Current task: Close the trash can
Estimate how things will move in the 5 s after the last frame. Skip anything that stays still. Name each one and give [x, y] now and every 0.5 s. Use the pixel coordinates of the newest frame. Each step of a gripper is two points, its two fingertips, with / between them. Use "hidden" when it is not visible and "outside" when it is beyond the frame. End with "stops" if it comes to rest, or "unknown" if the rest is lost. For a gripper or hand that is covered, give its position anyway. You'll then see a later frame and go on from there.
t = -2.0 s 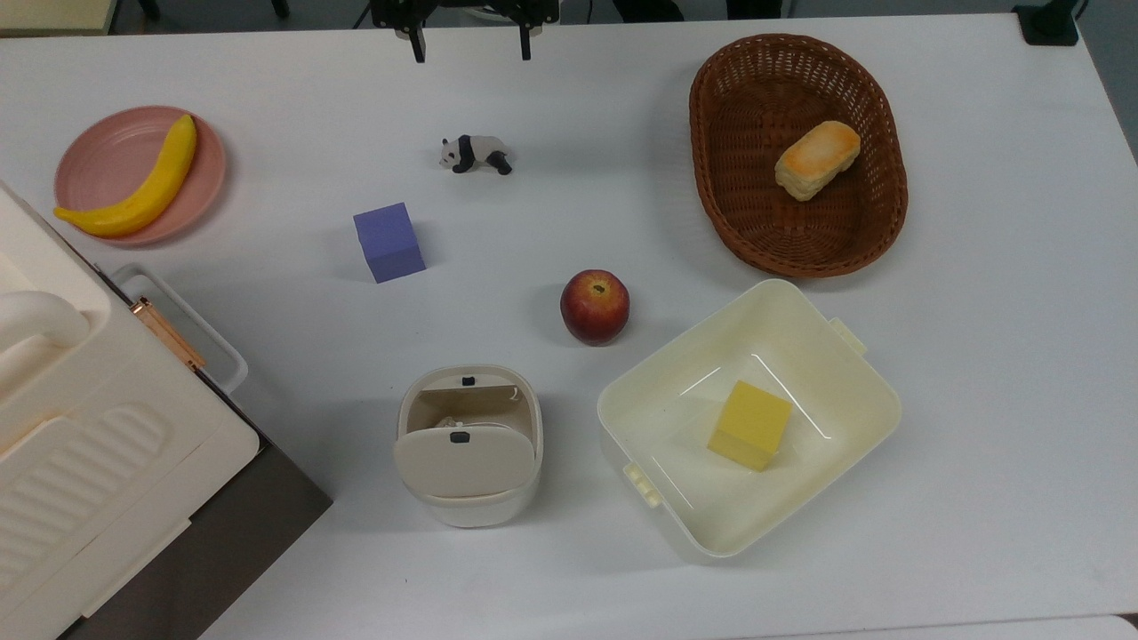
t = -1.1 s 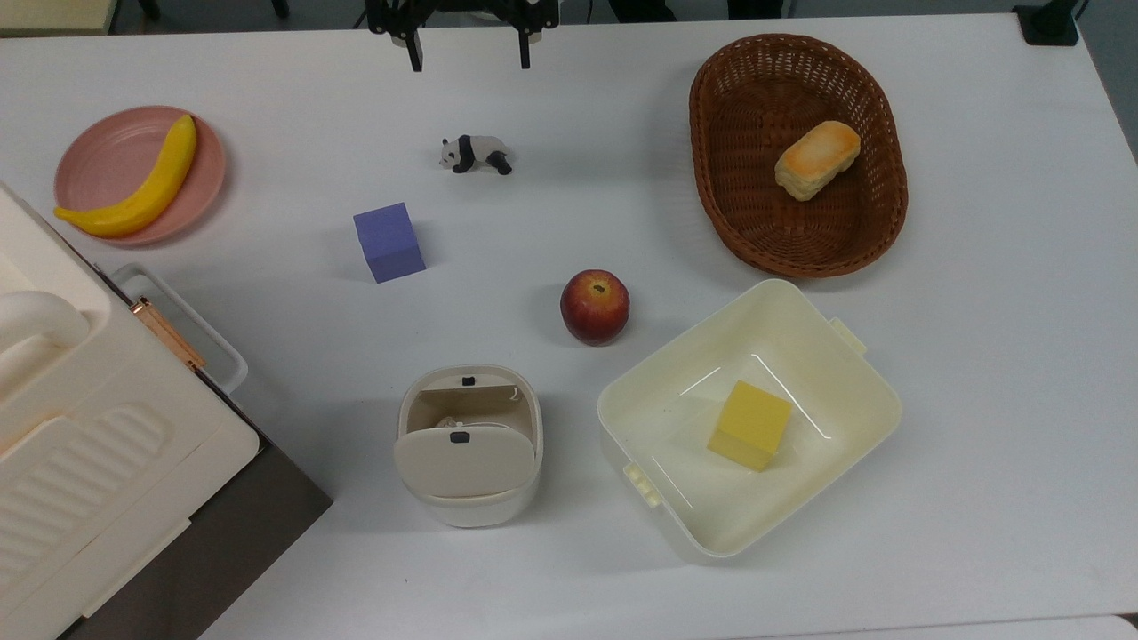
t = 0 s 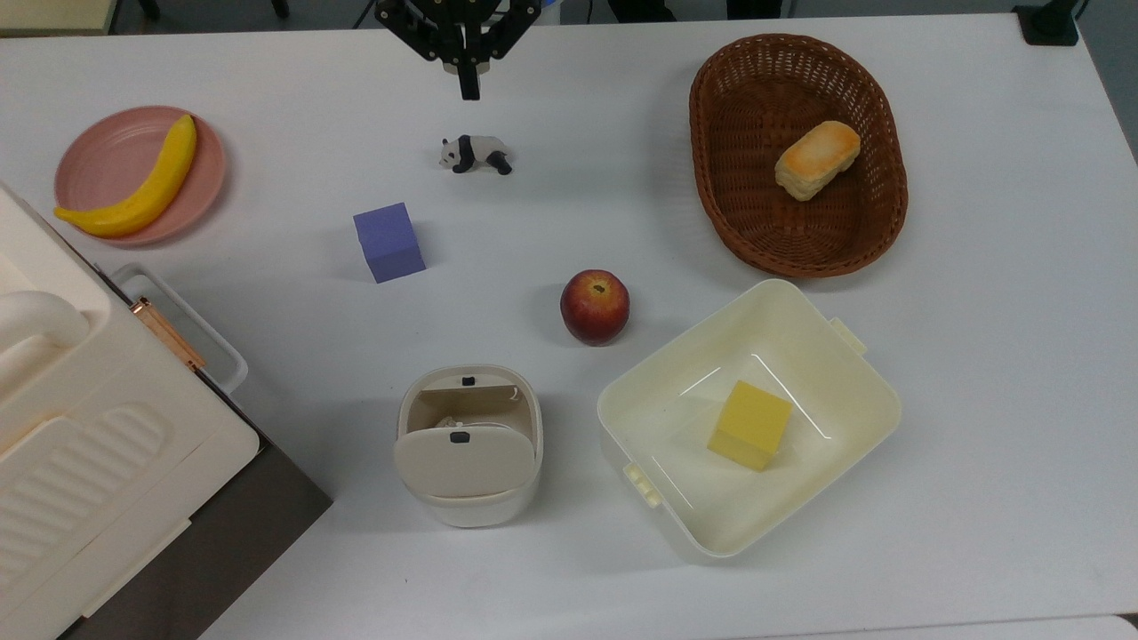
gripper: [472, 96]/[473, 96] [472, 123]/[473, 123] [464, 202]/[466, 202] [419, 326]/[420, 326] [415, 389]/[416, 389] [418, 422]/[419, 422] [426, 439]/[427, 439] [431, 442]/[432, 442] [444, 446]/[445, 446] [439, 446]/[440, 446] [457, 442]/[458, 442]

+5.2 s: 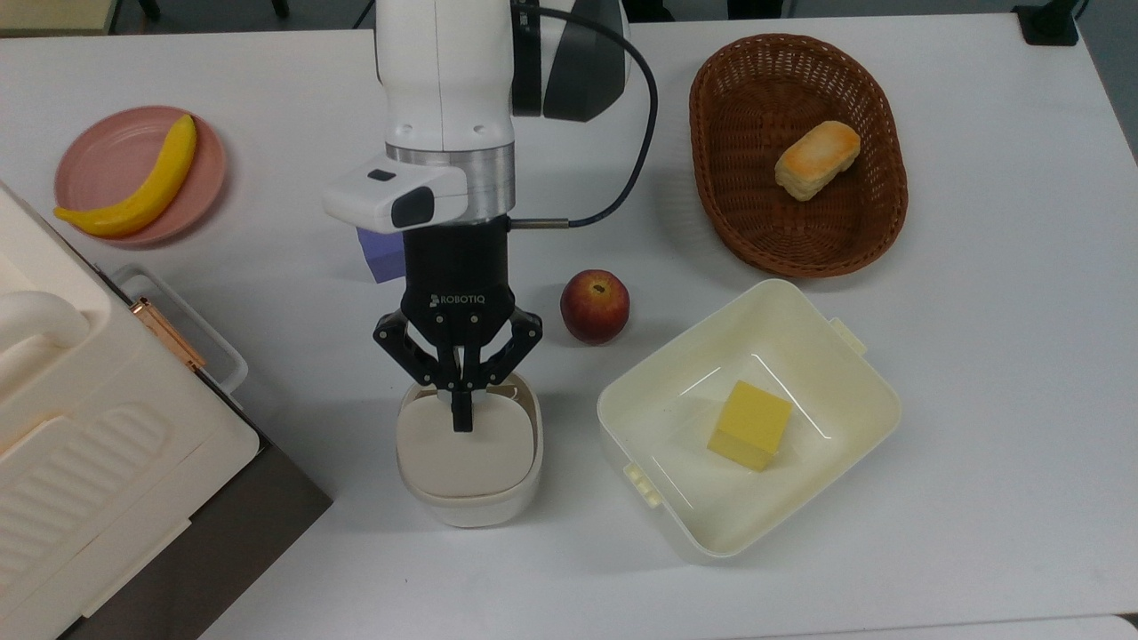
gripper: [464, 430]/[465, 430] [470, 400]/[471, 400] [464, 400]/[465, 400] [463, 393]/[464, 393] [462, 386]/[463, 386] [462, 384]/[463, 384] [462, 387]/[463, 387] [454, 342]/[457, 342] [453, 108]/[494, 107] [419, 32]/[520, 30] [385, 29]/[486, 31]

